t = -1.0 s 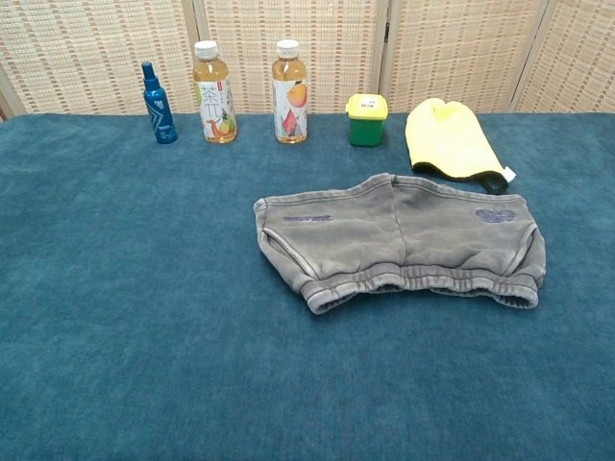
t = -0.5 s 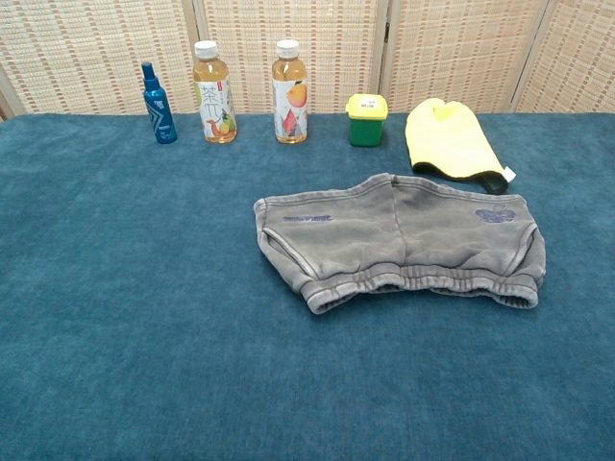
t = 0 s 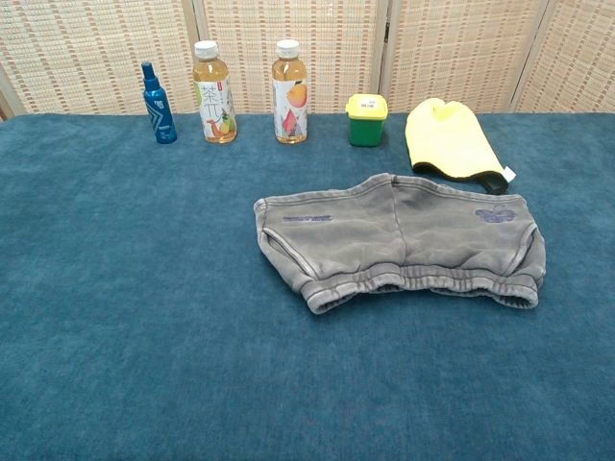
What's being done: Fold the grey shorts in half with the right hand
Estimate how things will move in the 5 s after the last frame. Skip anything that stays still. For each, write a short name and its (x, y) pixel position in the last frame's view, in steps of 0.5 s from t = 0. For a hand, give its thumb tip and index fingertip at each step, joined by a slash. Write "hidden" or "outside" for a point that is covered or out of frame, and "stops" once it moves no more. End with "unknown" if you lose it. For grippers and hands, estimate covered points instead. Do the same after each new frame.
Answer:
grey shorts: (402, 240) (402, 240) (402, 240) (401, 240) (412, 240) (452, 242) (427, 240) (397, 240) (381, 243) (372, 242) (372, 242)
right robot hand: outside (613, 246)/(580, 200) (566, 260)/(523, 218) (536, 257)/(501, 228) (537, 243)/(518, 227) (578, 221)/(554, 208) (488, 195)/(459, 185) (401, 202)/(372, 197) (357, 221)/(331, 218) (355, 231)/(262, 164) (443, 189)/(376, 111)

